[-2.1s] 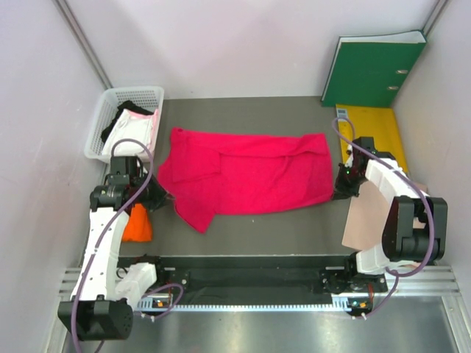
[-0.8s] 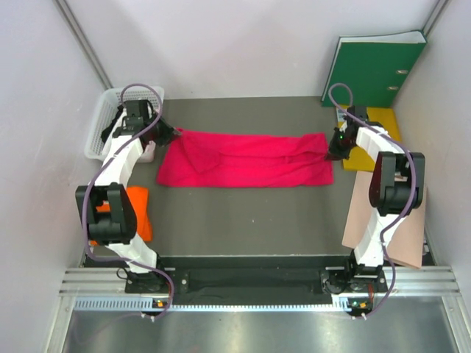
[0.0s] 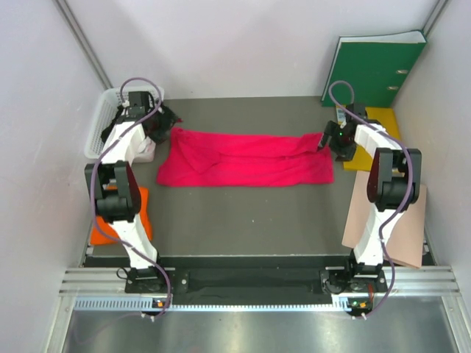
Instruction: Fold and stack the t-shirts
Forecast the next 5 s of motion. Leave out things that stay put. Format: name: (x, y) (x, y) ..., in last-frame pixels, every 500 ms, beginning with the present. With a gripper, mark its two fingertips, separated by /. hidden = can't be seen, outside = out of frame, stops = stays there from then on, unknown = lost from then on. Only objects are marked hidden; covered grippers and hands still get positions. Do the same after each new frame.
robot's left gripper: (169, 136)/(181, 121) (174, 141)/(189, 126) (189, 175)/(200, 163) (195, 171)/(203, 162) (202, 164)/(202, 164) (199, 132)/(199, 132) (197, 141)/(209, 125) (200, 173)/(215, 158) (196, 200)/(210, 182) (205, 171)/(206, 171) (202, 151)/(202, 151)
robot's right gripper: (318, 151)/(335, 159) (322, 146)/(342, 155) (321, 150)/(340, 159) (321, 154)/(340, 163) (321, 154)/(340, 163) (320, 155)/(340, 164) (321, 158)/(341, 166) (319, 143)/(338, 149) (310, 144)/(327, 149) (309, 151)/(309, 151) (312, 180)/(312, 180)

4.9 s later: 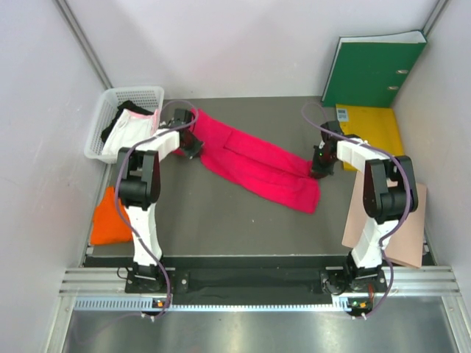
red t-shirt: (252, 162) (257, 160) (259, 159) (260, 161) (253, 177) (241, 189) (237, 191) (237, 191) (240, 190) (249, 178) (250, 177)
robot's left gripper: (201, 154)/(201, 154) (212, 137)/(226, 122) (234, 195)/(250, 181) (276, 211)/(279, 209) (261, 228)/(261, 227) (216, 246)/(217, 246) (198, 225)/(223, 220) (199, 227)/(223, 220) (201, 223)/(225, 215) (204, 222)/(228, 213) (206, 236)/(227, 229)
robot's right gripper: (312, 178)/(312, 178) (299, 199)/(317, 203) (295, 165)/(317, 169) (309, 156)/(331, 162) (312, 154)/(332, 161) (285, 158)/(307, 160) (255, 135)/(272, 138) (243, 140)/(243, 140) (252, 135)/(252, 135) (273, 119)/(284, 122) (292, 154)/(312, 161)

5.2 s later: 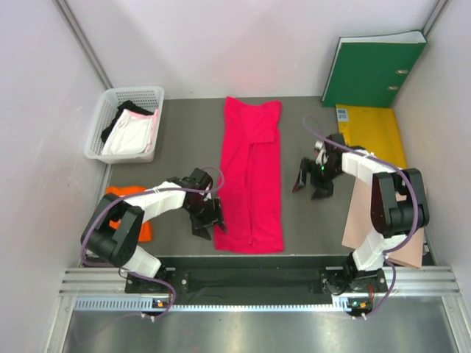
red t-shirt: (250, 177) (250, 177) (250, 177) (249, 176) (248, 166) (250, 153) (250, 148) stops
robot's left gripper: (211, 238)/(227, 232) (217, 244)/(231, 237) (218, 246)/(229, 241) (221, 245)/(221, 245) (221, 219)/(221, 219) (222, 182)/(222, 182) (228, 163)/(228, 163) (218, 152)/(234, 139) (210, 170)/(227, 158) (209, 172)/(226, 161) (209, 174)/(227, 163)
robot's right gripper: (294, 191)/(311, 197) (288, 229)/(305, 236) (274, 245)/(289, 249) (273, 244)/(273, 244) (268, 220)/(268, 220) (275, 180)/(275, 180) (272, 167)/(272, 167) (269, 150)/(284, 156) (268, 141)/(268, 141) (256, 172)/(256, 172) (259, 162)/(259, 162)

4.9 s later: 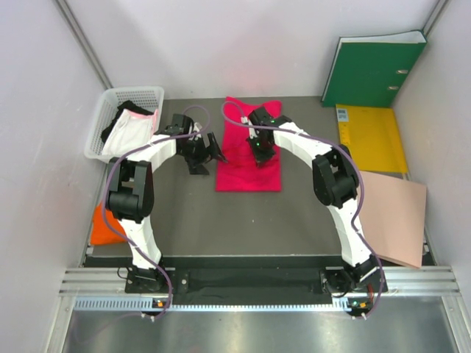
red t-shirt: (250, 146) (250, 146) (250, 146) (250, 146) (251, 156) (252, 168) (251, 154) (250, 151) (250, 149) stops
robot's left gripper: (209, 173)/(227, 161) (208, 181)/(225, 170) (209, 191)/(226, 179) (223, 187)/(227, 184) (226, 186)/(226, 186) (232, 210)/(232, 210) (233, 176)/(233, 176) (231, 149)/(231, 149) (235, 134)/(236, 134) (225, 134)/(235, 117) (217, 154)/(232, 141)
robot's right gripper: (258, 166)/(258, 166) (260, 143)/(260, 143) (284, 152)/(299, 154) (277, 179)/(290, 185) (272, 193)/(272, 193) (278, 205)/(278, 205) (274, 176)/(274, 176) (273, 155)/(273, 155) (268, 134)/(268, 134) (269, 126)/(283, 132) (279, 128)/(297, 134)

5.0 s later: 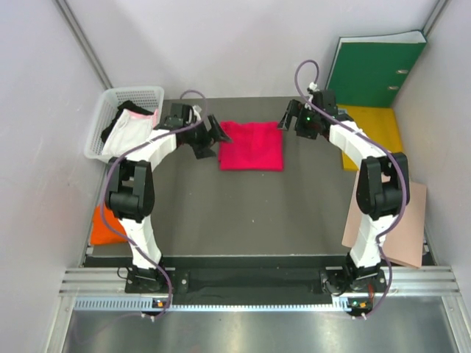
red t-shirt: (251, 146) (251, 146) (251, 146) (252, 145) (230, 172) (185, 197) (154, 209) (138, 207) (139, 201) (131, 202) (125, 207)
robot's left gripper: (217, 154)/(232, 142) (214, 171)/(231, 159) (215, 158)/(232, 148) (234, 145)/(234, 145) (213, 169)/(213, 168) (161, 193)/(162, 193) (129, 205)/(130, 205) (110, 202)/(111, 202) (124, 189)/(124, 189) (115, 190)/(115, 190) (95, 210)/(95, 210)
robot's right gripper: (279, 128)/(297, 134) (279, 155)/(298, 160) (280, 157)/(298, 161) (280, 159)/(298, 163) (279, 160)/(297, 164) (279, 159)/(296, 163) (277, 159)/(295, 163) (277, 160)/(294, 164) (274, 165)/(291, 170) (272, 168)/(289, 172) (269, 172)/(287, 176)

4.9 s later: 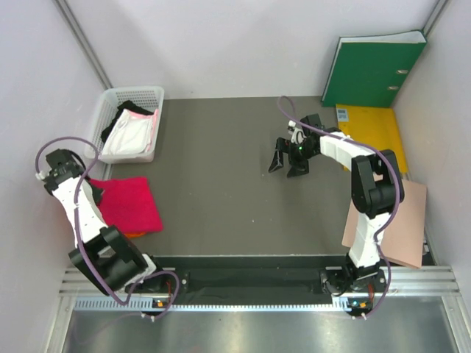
red t-shirt: (125, 206) (122, 213) (121, 214) (121, 214) (130, 206) (140, 199) (141, 199) (141, 199) (135, 203) (133, 205) (132, 206)
robot's left gripper: (96, 209)/(96, 208) (73, 232)/(90, 209) (109, 215)/(109, 215) (109, 227)/(109, 227) (121, 213)/(121, 213) (135, 205)/(135, 205) (166, 173)/(166, 173) (187, 199)/(187, 199) (165, 217)/(165, 217) (146, 220)/(146, 220) (151, 189)/(176, 178)
robot's right gripper: (270, 172)/(287, 176) (269, 172)/(286, 176) (268, 174)/(286, 178) (268, 174)/(285, 178) (269, 176)/(286, 180) (269, 175)/(287, 179) (269, 175)/(286, 180) (270, 176)/(287, 181) (272, 174)/(289, 179) (272, 174)/(288, 179) (278, 166)/(298, 169)

